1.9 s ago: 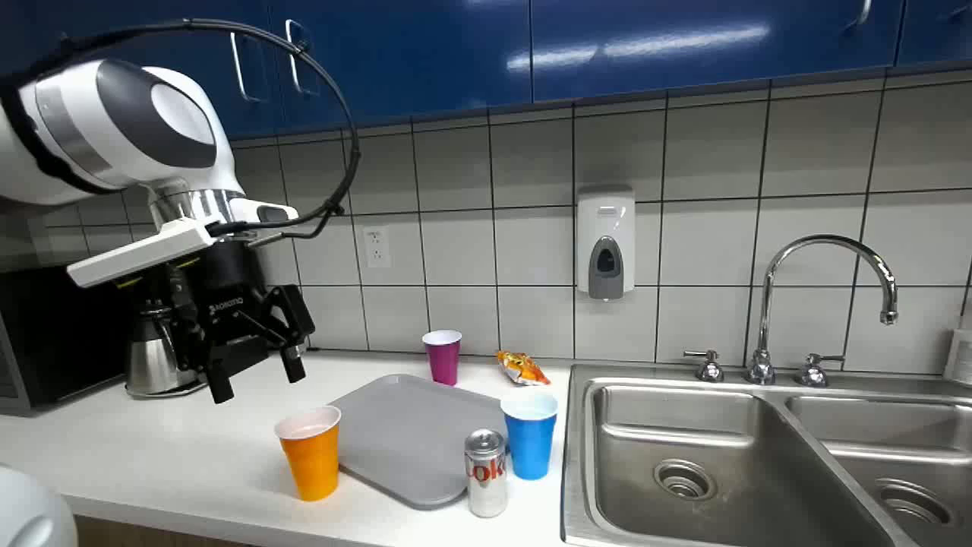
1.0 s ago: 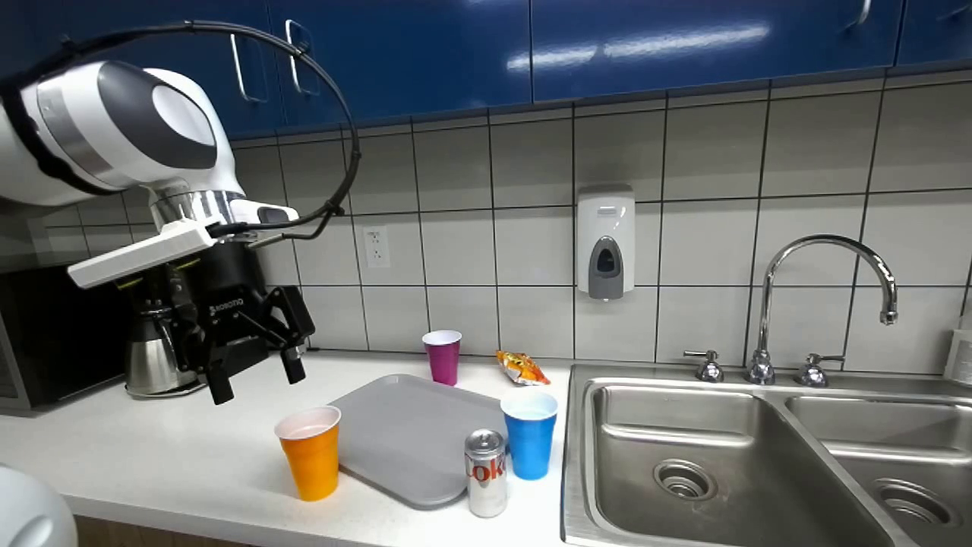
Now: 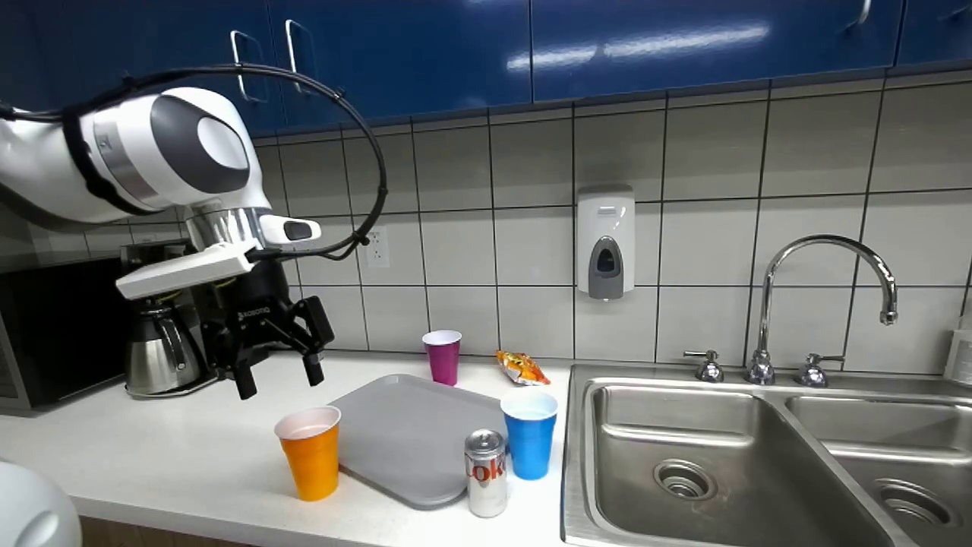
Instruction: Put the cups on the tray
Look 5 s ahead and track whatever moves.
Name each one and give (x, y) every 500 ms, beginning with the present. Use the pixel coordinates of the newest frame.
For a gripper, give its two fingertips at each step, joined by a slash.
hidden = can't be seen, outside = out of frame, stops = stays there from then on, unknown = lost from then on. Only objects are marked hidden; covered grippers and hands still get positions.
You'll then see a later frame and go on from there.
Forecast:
orange cup: (310, 453) (310, 453) (310, 453) (310, 453) (310, 453) (310, 453) (307, 453) (303, 453) (294, 450) (284, 441) (290, 415)
gripper: (318, 382)/(253, 396) (341, 383)/(282, 392) (355, 387)/(300, 392) (354, 398)/(299, 401) (354, 409)/(299, 411) (354, 420)/(299, 423) (347, 430)/(299, 432) (331, 440)/(315, 440) (322, 442)/(321, 442) (310, 429)/(308, 429) (315, 404)/(313, 404)

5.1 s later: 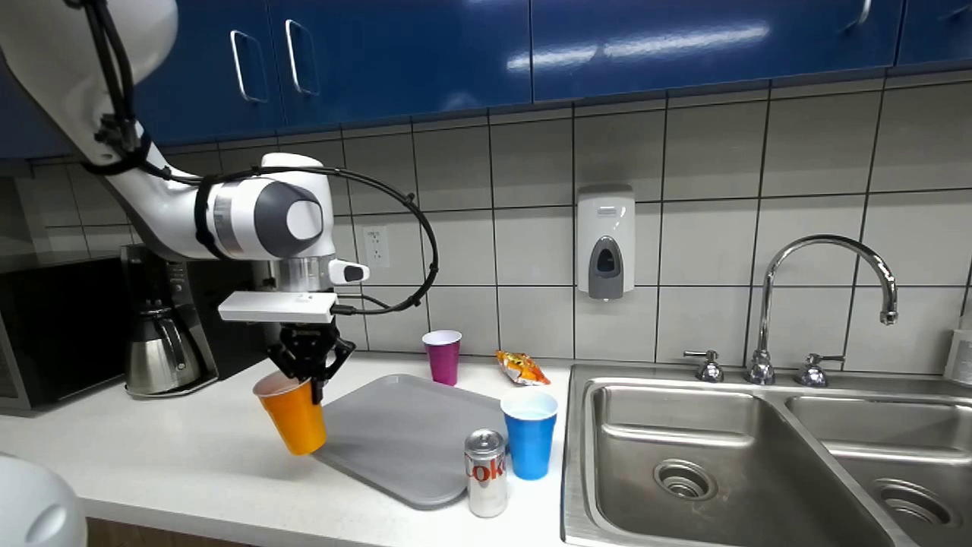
orange cup: (292, 412) (314, 398) (328, 408) (339, 413) (346, 415) (352, 419) stops
gripper: (317, 401)/(316, 401) (339, 387)/(338, 387) (354, 400)/(352, 400) (360, 405)/(359, 405) (371, 406)/(369, 406) (379, 412)/(369, 412) (394, 407)/(356, 405) (407, 390)/(359, 388) (431, 377)/(382, 376) (458, 374)/(408, 374) (480, 370)/(430, 371)

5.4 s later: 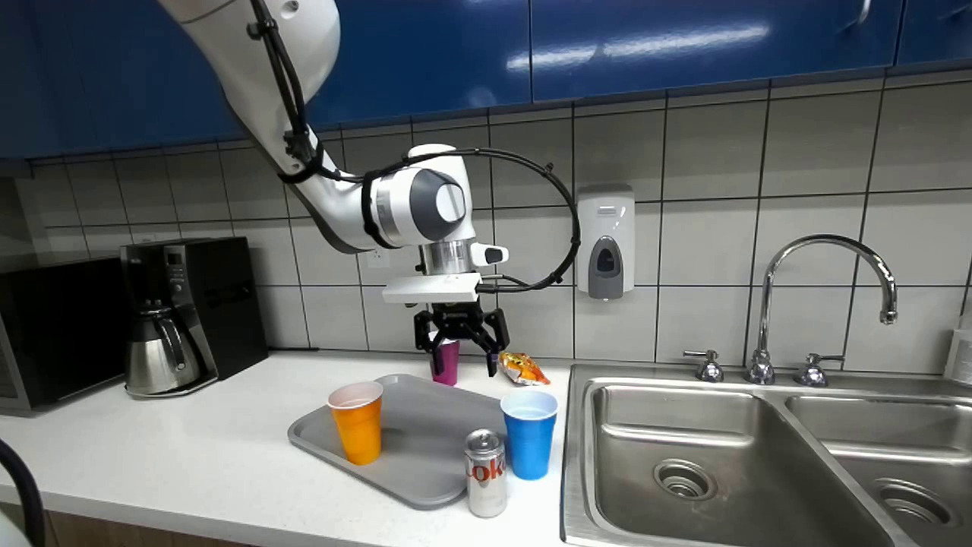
blue cup: (530, 433) (530, 433) (530, 433) (530, 433) (530, 433) (531, 433) (534, 434) (535, 427) (520, 408) (497, 396) (484, 397)
gripper: (492, 374)/(442, 375) (506, 382)/(457, 381) (520, 388)/(471, 387) (525, 401)/(476, 399) (525, 415)/(477, 412) (518, 422)/(493, 420) (513, 421)/(511, 421) (516, 416)/(514, 416) (504, 396)/(502, 396) (477, 385)/(475, 385) (461, 384)/(459, 385)

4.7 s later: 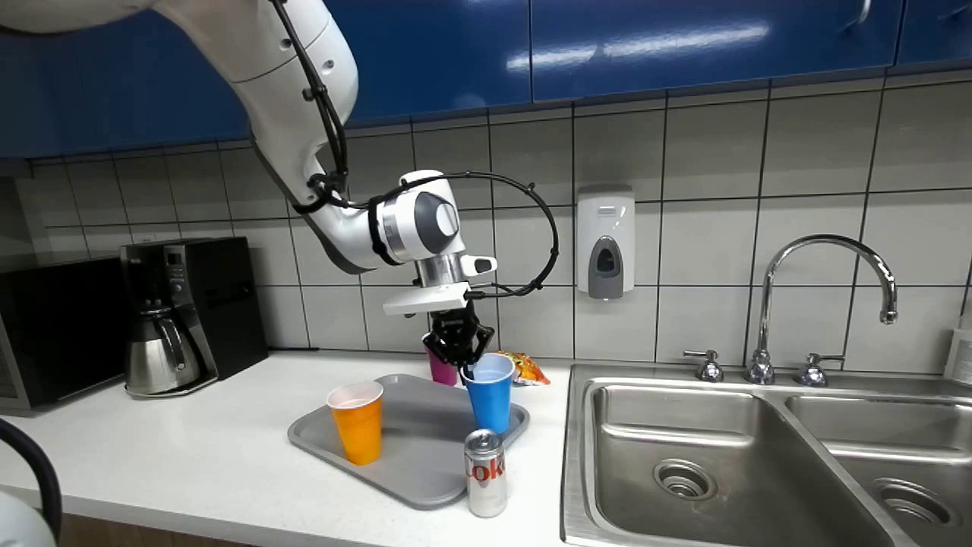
blue cup: (489, 394) (481, 398) (473, 404) (471, 413) stops
gripper: (470, 384)/(468, 384) (458, 386)/(456, 386) (456, 395)/(454, 396) (453, 404)/(451, 404) (459, 407)/(437, 411) (470, 393)/(426, 399) (473, 374)/(429, 381) (474, 356)/(431, 363) (471, 350)/(430, 357) stops

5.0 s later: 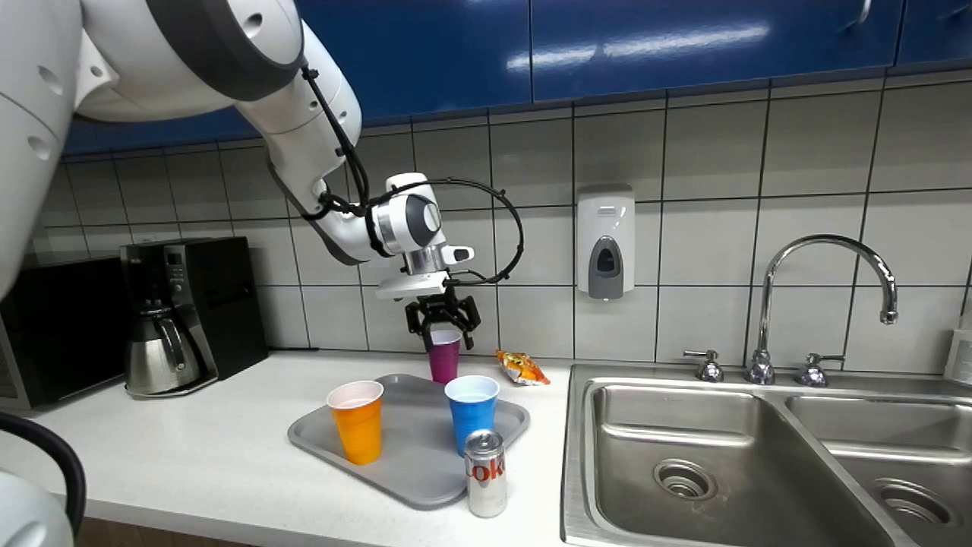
gripper: (470, 348)/(432, 351) (473, 341)/(437, 343) (472, 337)/(438, 339) (473, 338)/(440, 339) (477, 340)/(445, 341) (479, 347)/(448, 347) (475, 352)/(453, 352) (466, 350)/(462, 350) (464, 347)/(462, 347) (463, 344)/(461, 344) (463, 335)/(461, 335)

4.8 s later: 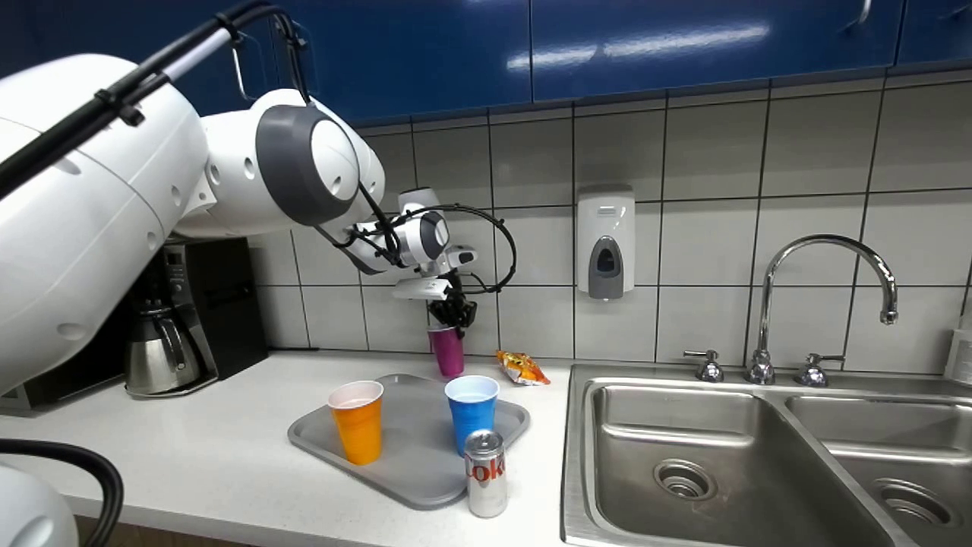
purple cup: (447, 349) (444, 347) (431, 358) (418, 369) (406, 380) (402, 385) stops
gripper: (463, 339)/(461, 338) (461, 336)/(459, 336) (455, 336)/(453, 336) (439, 349)/(437, 348) (427, 366)/(425, 366) (423, 370)/(421, 370) (422, 374)/(420, 373) (424, 373)/(421, 373) (424, 376)/(421, 376) (436, 376)/(411, 375) (447, 369)/(407, 368)

